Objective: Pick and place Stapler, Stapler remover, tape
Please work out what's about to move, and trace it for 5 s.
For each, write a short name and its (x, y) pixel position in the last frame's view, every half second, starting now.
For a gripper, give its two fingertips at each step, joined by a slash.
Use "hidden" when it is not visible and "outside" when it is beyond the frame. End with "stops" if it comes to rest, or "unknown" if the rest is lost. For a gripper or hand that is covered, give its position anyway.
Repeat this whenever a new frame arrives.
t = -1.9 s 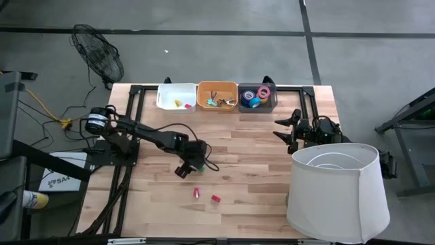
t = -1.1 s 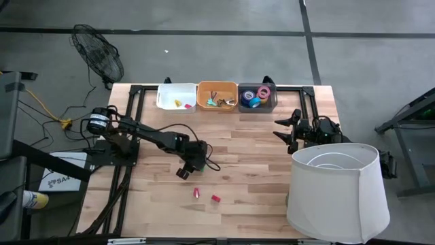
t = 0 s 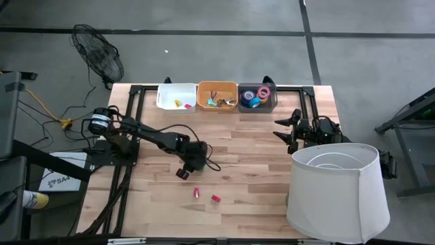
small green piece: (200, 169) (200, 169) hidden hidden hidden hidden hidden hidden (179, 96) (179, 96) hidden
robot's left gripper: (201, 164)/(198, 169) (202, 165)/(199, 170) (201, 166)/(199, 168) (198, 146)/(197, 149) (191, 117)/(191, 121) (183, 99)/(184, 102) (176, 95)/(178, 98) (175, 97)/(177, 99) (174, 94)/(178, 100) (171, 97)/(174, 104) (180, 116)/(179, 125)

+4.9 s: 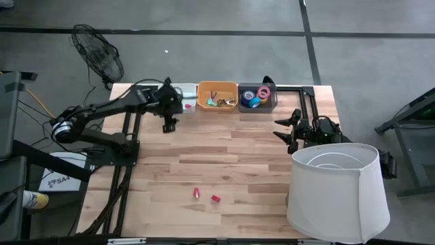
robot's left gripper: (178, 111)/(178, 119) (185, 131)/(182, 140) (187, 143)/(184, 151) (188, 147)/(183, 156) (191, 157)/(185, 164) (193, 174)/(185, 179) (194, 184)/(186, 188) (198, 184)/(190, 187) (202, 184)/(194, 186) (202, 189)/(194, 192) (201, 194)/(195, 196)

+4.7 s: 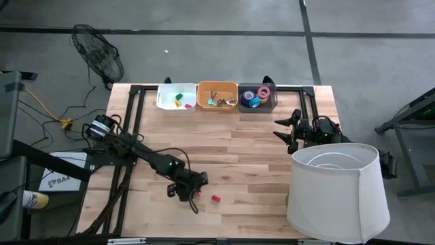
robot's left gripper: (200, 193)/(192, 195) (199, 194)/(195, 195) (201, 194)/(197, 196) (208, 176)/(204, 178) (201, 131)/(199, 134) (186, 99)/(185, 103) (181, 90)/(183, 93) (181, 90)/(183, 93) (180, 90)/(183, 94) (183, 90)/(187, 98) (197, 111)/(197, 120)

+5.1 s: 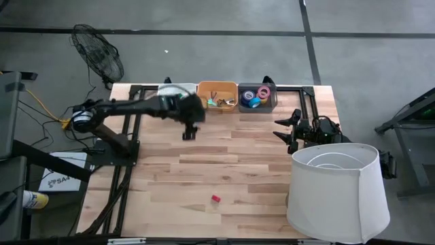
robot's left gripper: (199, 116)/(199, 126) (204, 146)/(199, 156) (209, 165)/(202, 173) (216, 183)/(209, 191) (217, 191)/(211, 200) (221, 193)/(215, 202) (220, 194)/(216, 201) (220, 190)/(218, 193) (205, 143)/(205, 147) (190, 110)/(190, 113) (174, 99)/(175, 102)

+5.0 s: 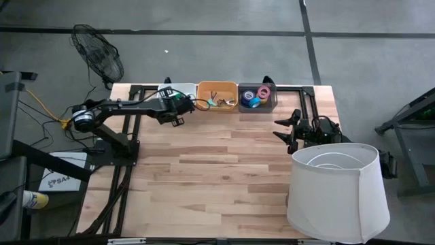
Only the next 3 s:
robot's left gripper: (174, 99)/(175, 102) (179, 96)/(181, 99) (181, 94)/(183, 98) (189, 98)/(191, 107) (186, 132)/(185, 143) (172, 141)/(171, 152) (172, 144)/(170, 155)

